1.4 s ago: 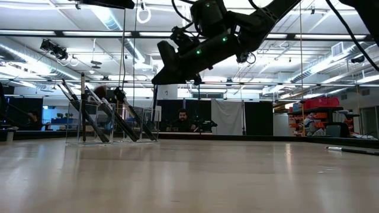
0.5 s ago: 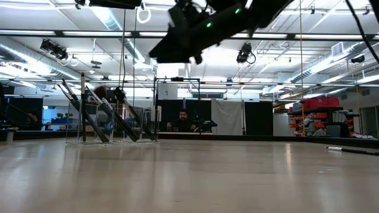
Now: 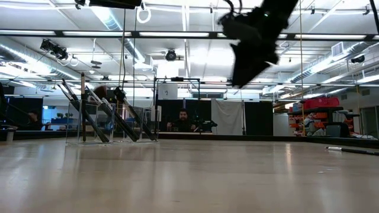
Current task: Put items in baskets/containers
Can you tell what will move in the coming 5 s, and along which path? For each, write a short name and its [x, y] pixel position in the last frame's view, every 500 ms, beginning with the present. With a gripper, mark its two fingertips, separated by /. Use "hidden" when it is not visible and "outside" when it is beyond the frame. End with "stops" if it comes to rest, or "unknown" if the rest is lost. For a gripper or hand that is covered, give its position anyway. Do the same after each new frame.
black makeup brush with silver ferrule: [354, 151] [354, 151] [354, 151] [352, 151] [347, 150] [317, 150] [281, 150] [250, 150] [225, 151] [220, 151] [220, 151]
robot's left gripper: [135, 5]/[140, 1] [137, 8]/[143, 4] [146, 18]/[152, 13] [154, 23]/[159, 18] [154, 24]/[160, 18] [152, 31]/[157, 26] [173, 84]/[176, 81] [181, 119]/[184, 119] [175, 130]/[176, 131] [181, 152]/[183, 155] [178, 157]/[179, 158]
robot's right gripper: [230, 85]/[237, 87] [303, 128]/[311, 125] [342, 134]/[352, 129] [339, 154]/[350, 153] [317, 154]/[320, 154] [306, 152]/[306, 152] [266, 148]/[266, 148] [203, 156]/[203, 156] [187, 154]/[187, 154] [186, 152]/[186, 152] [182, 144]/[182, 144]

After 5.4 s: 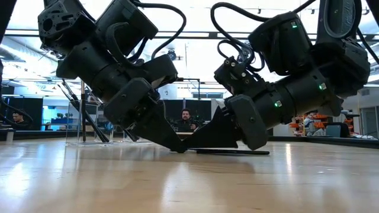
black makeup brush with silver ferrule: [220, 151] [220, 151] [220, 151] [220, 151] [218, 143] [217, 127] [219, 117] [217, 111] [211, 108] [178, 99] [137, 89]
slim black makeup brush: hidden hidden hidden hidden hidden [156, 113] [156, 113] [156, 113] [156, 113] [153, 113] [149, 113]
robot's left gripper: [176, 161]/[176, 161] [173, 164]/[173, 164] [173, 164]/[173, 164] [174, 163]/[174, 163] [178, 131]/[178, 132] [173, 113]/[173, 114] [175, 106]/[176, 109] [178, 104]/[179, 104] [173, 104]/[173, 104] [114, 55]/[114, 55] [98, 65]/[97, 65]
robot's right gripper: [181, 140]/[182, 140] [194, 107]/[195, 107] [229, 163]/[225, 158] [233, 172]/[232, 171] [225, 157]/[225, 156] [213, 120]/[213, 120] [212, 108]/[211, 109] [211, 106]/[211, 106] [212, 110]/[211, 111] [216, 126]/[213, 128] [216, 126]/[213, 128]

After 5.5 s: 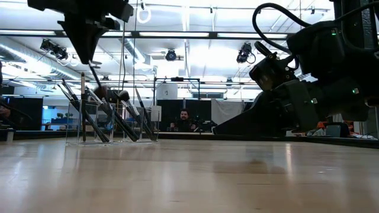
black makeup brush with silver ferrule: [97, 78] [96, 80] [96, 81] [96, 83] [103, 94] [110, 106] [113, 114] stops
robot's left gripper: [87, 64]/[86, 64] [84, 46]/[83, 46] [72, 50]/[71, 50] [76, 53]/[76, 52] [85, 52]/[84, 52] [94, 65]/[93, 65] [101, 88]/[98, 89] [104, 51]/[101, 54] [92, 45]/[90, 42] [95, 62]/[85, 57] [105, 69]/[96, 65]
robot's right gripper: [217, 131]/[214, 132] [217, 131]/[214, 132] [217, 130]/[214, 132] [217, 130]/[214, 132] [217, 130]/[214, 132] [216, 130]/[214, 131] [208, 125]/[206, 127] [208, 64]/[206, 73] [285, 31]/[275, 42] [298, 43]/[287, 53] [296, 54]/[287, 60]

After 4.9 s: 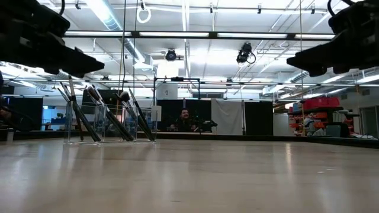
robot's left gripper: [103, 65]/[95, 61] [108, 75]/[104, 69] [108, 76]/[105, 68] [108, 76]/[105, 68] [108, 75]/[105, 67] [105, 51]/[101, 40] [101, 36]/[96, 23] stops

